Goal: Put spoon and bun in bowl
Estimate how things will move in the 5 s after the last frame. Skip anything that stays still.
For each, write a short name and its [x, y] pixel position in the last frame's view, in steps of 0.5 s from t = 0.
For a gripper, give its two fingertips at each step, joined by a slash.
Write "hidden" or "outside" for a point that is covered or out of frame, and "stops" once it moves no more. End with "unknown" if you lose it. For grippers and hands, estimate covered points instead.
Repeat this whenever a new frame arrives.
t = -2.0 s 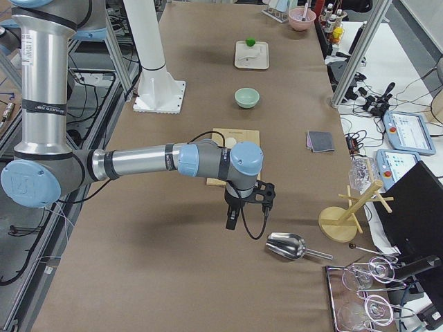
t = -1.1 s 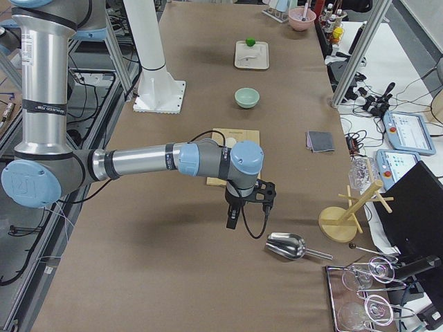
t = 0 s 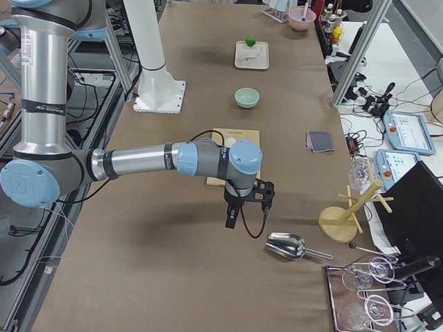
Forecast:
robot's left gripper: outside outside outside [250, 0]/[250, 6] [257, 12]/[255, 18] [262, 24]/[260, 30] [261, 36]/[259, 44] [255, 43]/[254, 51] [250, 48]/[249, 55] [247, 51]/[247, 59] [245, 55]/[244, 62]
robot's right gripper: [235, 201]/[230, 224] [235, 201]/[230, 224] [235, 200]/[230, 224] [235, 200]/[230, 224] [235, 200]/[230, 224] [236, 199]/[232, 222] [242, 184]/[241, 207] [243, 178]/[242, 200] [244, 173]/[243, 196] stops

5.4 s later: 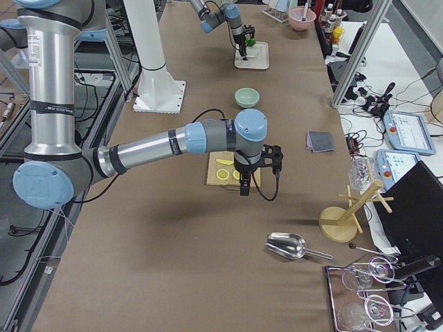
white spoon: [248, 58] [253, 57] [258, 55] [257, 62] [254, 67] [249, 71] [242, 76] [234, 81] [231, 85] [237, 86] [243, 87]
robot's left gripper: [245, 58]/[244, 61] [246, 57]/[246, 59] [252, 56]/[251, 57] [249, 64]/[249, 65] [247, 69]/[247, 70] [247, 71]/[247, 72] [238, 77]/[237, 79] [228, 85]/[228, 86] [228, 87]/[227, 88] [234, 86]/[233, 88] [236, 87]/[236, 89]
robot's right gripper: [244, 169]/[244, 192] [244, 169]/[244, 192] [244, 159]/[244, 181] [247, 143]/[247, 162] [244, 132]/[241, 149] [237, 129]/[233, 143] [236, 131]/[233, 145] [235, 133]/[232, 146] [233, 134]/[230, 147] [233, 135]/[230, 147] [232, 138]/[231, 142]

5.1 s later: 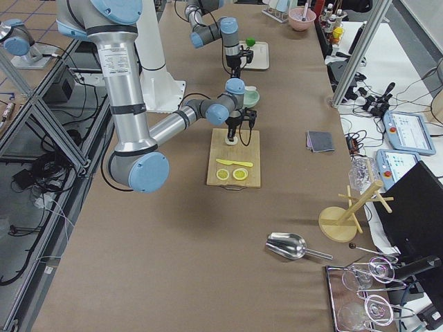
white spoon: [244, 87] [249, 90] [246, 92] [242, 94] stops
round white bun: [231, 140] [233, 131] [241, 116] [249, 101] [254, 92] [252, 96] [249, 100] stops
robot's left gripper: [237, 88]/[237, 89] [242, 89]/[241, 90] [249, 86]/[247, 93] [256, 61]/[252, 68] [265, 30]/[260, 37] [268, 22]/[264, 28] [269, 22]/[265, 28] [270, 24]/[266, 30] [271, 14]/[268, 20] [267, 1]/[263, 8] outside/[255, 1]
robot's right gripper: [232, 137]/[231, 141] [233, 129]/[233, 131] [238, 120]/[238, 122] [249, 101]/[249, 103] [255, 87]/[254, 88] [252, 88]/[251, 92] [251, 82]/[249, 93] [263, 97]/[262, 109] [284, 134]/[288, 149] [277, 179]/[285, 200] [257, 196]/[260, 220]

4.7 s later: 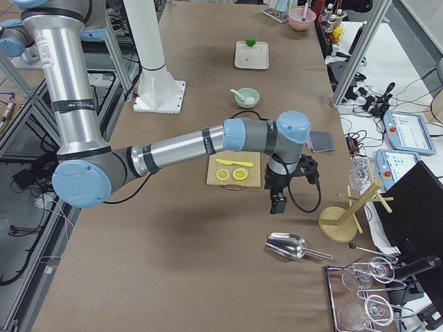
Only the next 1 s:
robot's left gripper: outside/[261, 5] outside outside
robot's right gripper: [269, 188]/[275, 211] [254, 198]/[257, 222] [254, 201]/[256, 224]

